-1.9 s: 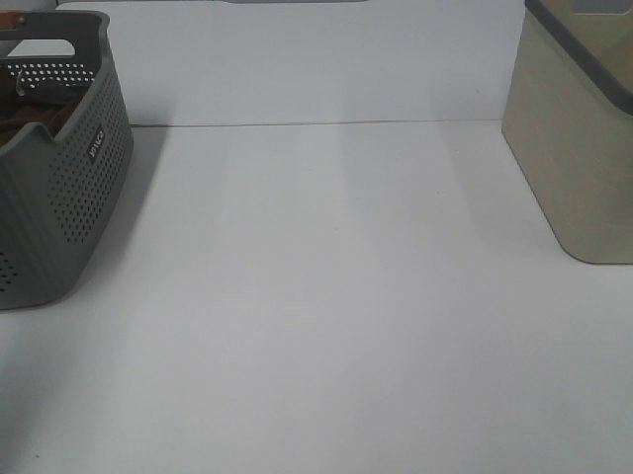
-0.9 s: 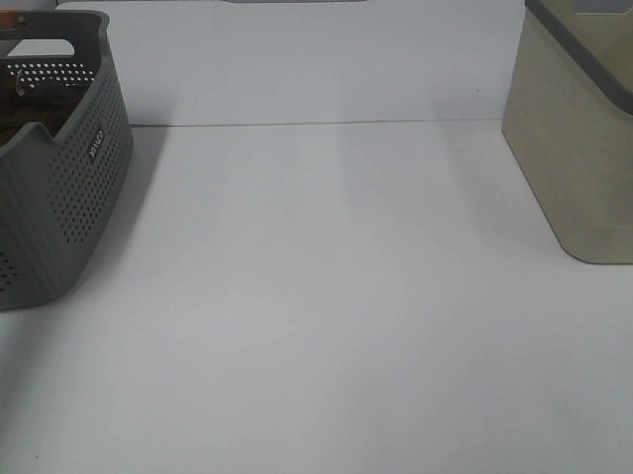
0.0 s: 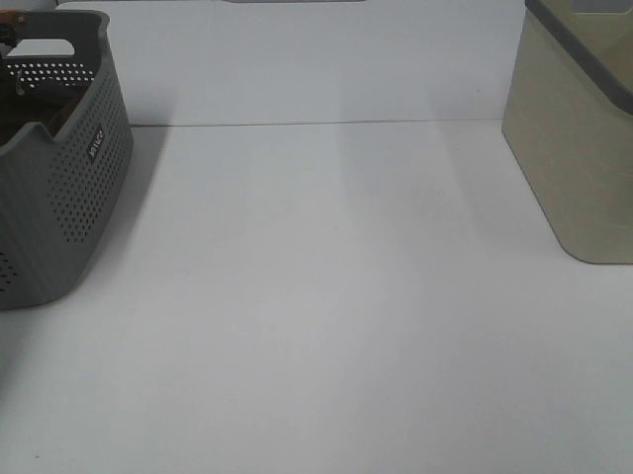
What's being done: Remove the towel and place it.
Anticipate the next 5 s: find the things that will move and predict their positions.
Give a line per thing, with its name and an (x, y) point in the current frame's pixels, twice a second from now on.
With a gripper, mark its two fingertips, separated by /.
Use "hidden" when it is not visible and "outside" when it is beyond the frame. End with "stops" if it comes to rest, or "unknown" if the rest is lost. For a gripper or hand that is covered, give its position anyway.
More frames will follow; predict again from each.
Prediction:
brown towel: (28, 111) (28, 111) (28, 111) (29, 103) (31, 93) (33, 83) (47, 68) (85, 57) (190, 84) (230, 79) (239, 77)
right gripper: outside outside outside outside outside outside outside outside outside (524, 220)/(571, 180) (479, 188)/(520, 152)

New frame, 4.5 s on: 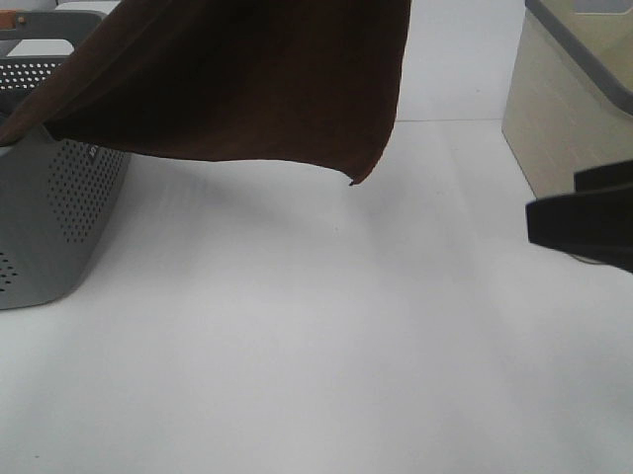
brown towel: (229, 79) (238, 77) (247, 76) (244, 75) (250, 74) (281, 87) (354, 125) (382, 131) (375, 133) (356, 115) (334, 84)
right gripper: (527, 222)/(575, 182) (482, 190)/(523, 154) (437, 157)/(472, 126) (385, 156)/(421, 125) (386, 140)/(388, 132) (416, 133)/(418, 126) (467, 161)/(473, 164) outside outside outside outside

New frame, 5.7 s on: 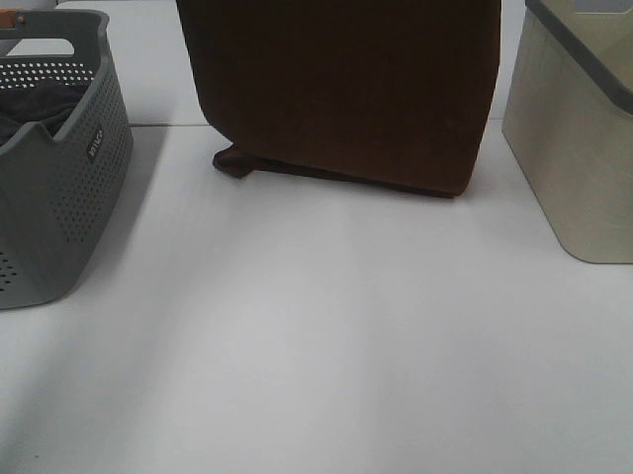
brown towel: (346, 87) (346, 100) (356, 143) (352, 208) (336, 286) (330, 332) (330, 346) stops
left gripper: outside outside outside (117, 215)/(131, 215) (69, 382)/(85, 383) (42, 462)/(57, 464) outside outside outside (140, 146)/(216, 151) (192, 155)/(253, 163)
right gripper: outside outside outside (568, 148)/(580, 154) outside outside outside outside outside (466, 133)/(505, 136) (407, 141)/(438, 141)

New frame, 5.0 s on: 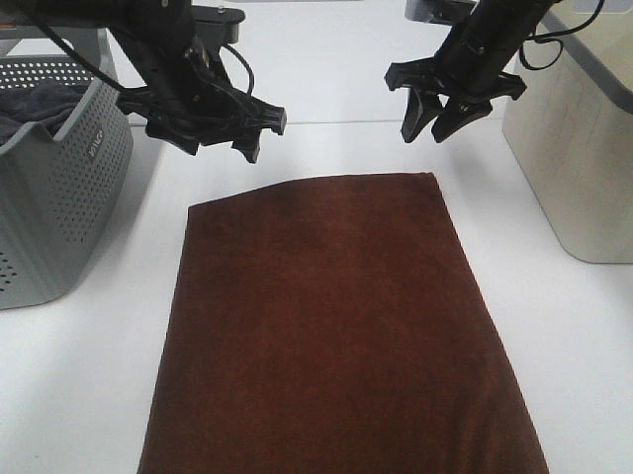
left gripper: (192, 155)/(253, 163) (189, 163)/(247, 170) (189, 163)/(247, 170) (188, 171)/(245, 179) (176, 214)/(232, 214) (192, 218)/(243, 208) (206, 197)/(253, 189) (207, 185)/(248, 179) (184, 213)/(228, 211) (192, 222)/(235, 219) (208, 210)/(236, 211)
right gripper: (407, 141)/(438, 141) (416, 171)/(447, 167) (423, 195)/(442, 192) (435, 192)/(440, 191) (439, 183)/(445, 182) stops

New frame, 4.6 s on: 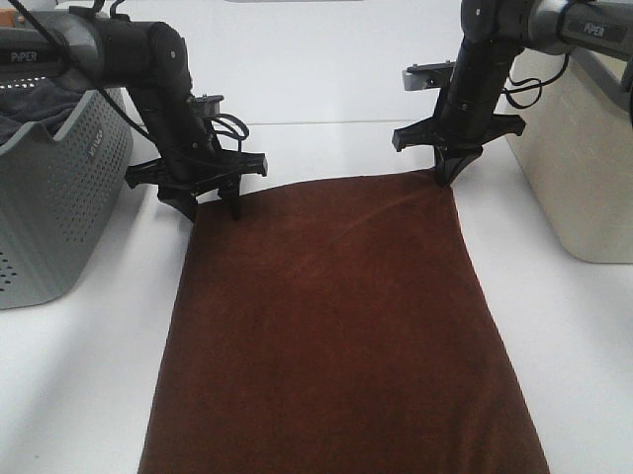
brown towel: (332, 344) (333, 344) (334, 344) (326, 321) (320, 300) (323, 283) (326, 274) (326, 277) (326, 291) stops
left gripper: (195, 222)/(237, 219) (211, 207)/(235, 209) (222, 206)/(229, 207) (221, 145)/(228, 144) (227, 100)/(234, 98) (234, 94)/(241, 92) (230, 106)/(237, 104) (227, 122)/(235, 120) (213, 82)/(232, 81) outside outside
right gripper: (440, 186)/(446, 185) (440, 186)/(446, 185) (440, 186)/(446, 185) (439, 135)/(445, 135) (437, 89)/(443, 89) (431, 56)/(437, 56) (425, 50)/(433, 50) (421, 70)/(431, 69) (415, 66)/(450, 58) (431, 39)/(483, 32) (451, 8)/(516, 4)

